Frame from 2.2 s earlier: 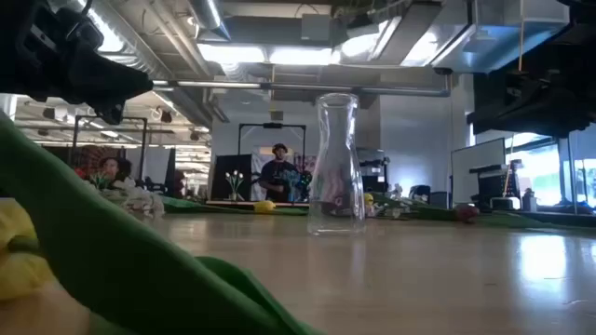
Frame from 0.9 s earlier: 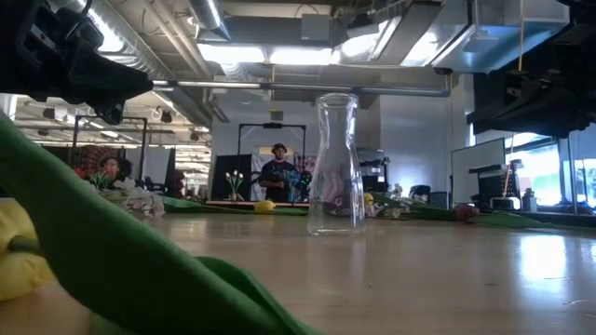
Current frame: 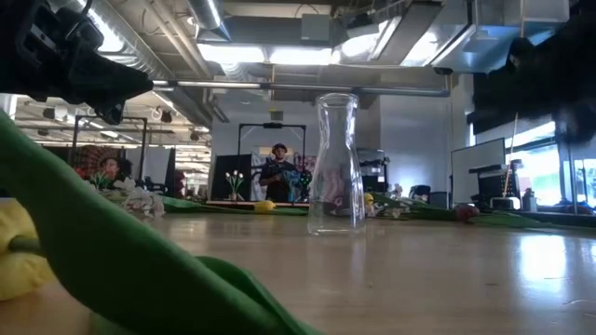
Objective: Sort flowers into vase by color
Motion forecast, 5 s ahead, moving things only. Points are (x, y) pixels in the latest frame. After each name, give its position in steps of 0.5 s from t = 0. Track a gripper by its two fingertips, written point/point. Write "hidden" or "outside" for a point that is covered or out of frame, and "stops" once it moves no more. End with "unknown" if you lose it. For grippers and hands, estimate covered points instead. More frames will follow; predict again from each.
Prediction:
dark red tulip: (505, 220) (505, 220) (505, 220) (505, 220) (505, 220) (505, 220) (469, 187) (410, 133) (379, 91) (355, 52) (337, 21)
robot's left gripper: (150, 86)/(146, 79) (150, 86)/(146, 79) (150, 86)/(146, 80) (150, 86)/(146, 79) (154, 41)/(149, 32) (147, 8)/outside outside (219, 21)/(220, 12) outside outside (316, 2)/outside
robot's right gripper: (476, 90)/(475, 89) (473, 18)/(472, 21) (441, 46)/(441, 48) (388, 119)/(400, 128) (476, 170)/(485, 172) (480, 218)/(488, 218) (487, 229)/(489, 229) (396, 137)/(396, 138) outside outside outside

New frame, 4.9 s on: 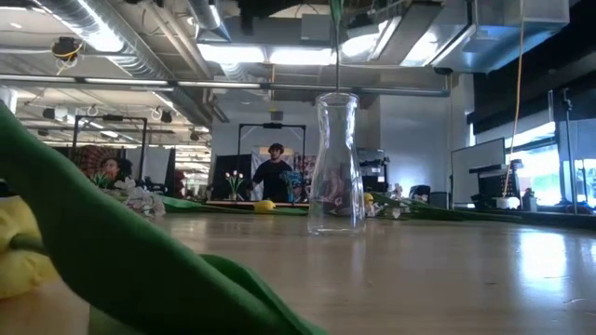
dark red tulip: (336, 20) (338, 25) (331, 24) (321, 21) (309, 17) (297, 12) (301, 26) (319, 41) (325, 56) (327, 70) (331, 81)
robot's left gripper: outside (341, 8)/outside (339, 14)/(343, 9) outside outside outside outside outside outside (314, 5)/outside outside

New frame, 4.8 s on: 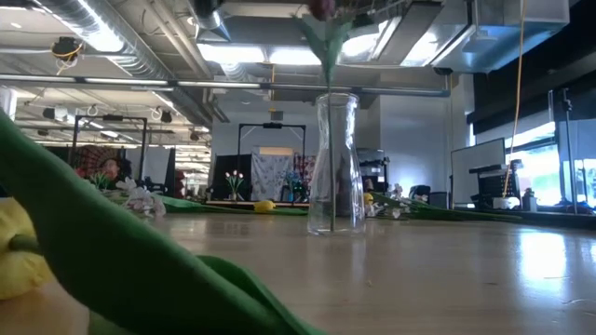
dark red tulip: (196, 207) (196, 207) (196, 207) (196, 207) (196, 207) (207, 196) (226, 196) (233, 213) (233, 213) (232, 210) (222, 113)
white blossom sprig: (154, 202) (154, 202) (154, 202) (154, 202) (154, 202) (187, 194) (231, 196) (250, 207) stops
robot's left gripper: outside (194, 57)/(207, 48) (168, 151)/(182, 145) (158, 197)/(167, 191) (155, 214)/(159, 212) (211, 182)/(211, 182) (227, 182)/(236, 176) (215, 195)/(231, 188) (223, 218)/(242, 208) (233, 209)/(235, 208) (230, 114)/(231, 113)
robot's right gripper: outside outside outside outside outside (384, 11)/(388, 20) (386, 19)/(390, 27) (391, 29)/(394, 38) (391, 30)/(395, 39) (393, 34)/(397, 43) (391, 18)/(390, 31)

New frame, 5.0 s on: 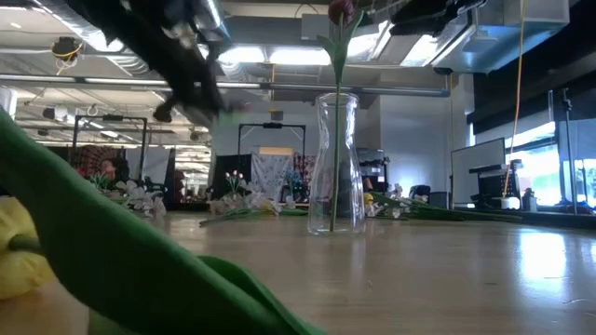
dark red tulip: (222, 113) (236, 24) (269, 30) (303, 35) (331, 44) (333, 68) (332, 83) stops
robot's left gripper: (230, 114)/(231, 113) outside outside outside outside (333, 6)/outside (296, 8)/outside outside (164, 30)/outside (138, 74)/(127, 40) (133, 75)/(128, 38)
robot's right gripper: (391, 18)/(390, 31) outside outside outside outside outside outside outside outside outside outside

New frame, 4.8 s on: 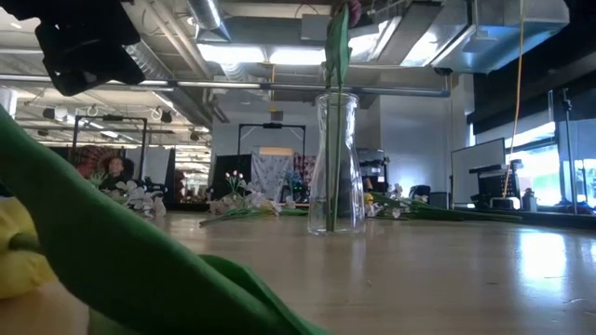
dark red tulip: hidden hidden hidden hidden hidden (466, 130) (403, 56) (295, 12) (304, 13) hidden hidden
yellow tulip: (112, 256) (112, 256) (112, 256) (148, 249) (210, 238) (287, 207) (310, 223) (321, 239) stops
robot's left gripper: (134, 74)/(127, 38) (135, 76)/(135, 39) (135, 80)/(136, 44) (136, 81)/(139, 46) (141, 18)/outside outside outside outside outside outside outside

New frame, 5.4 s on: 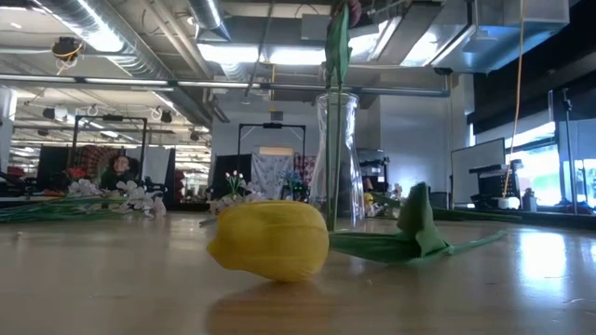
dark red tulip: (261, 45) (319, 33) (340, 58) (348, 75) (358, 79) (360, 79) (360, 79) (360, 79) (360, 79) (360, 79) hidden
robot's left gripper: outside outside outside (385, 13)/(390, 3) (342, 28)/(350, 10) outside outside outside outside outside outside
robot's right gripper: outside outside outside outside outside outside outside outside outside (445, 141)/(348, 138) (392, 215)/(345, 208)

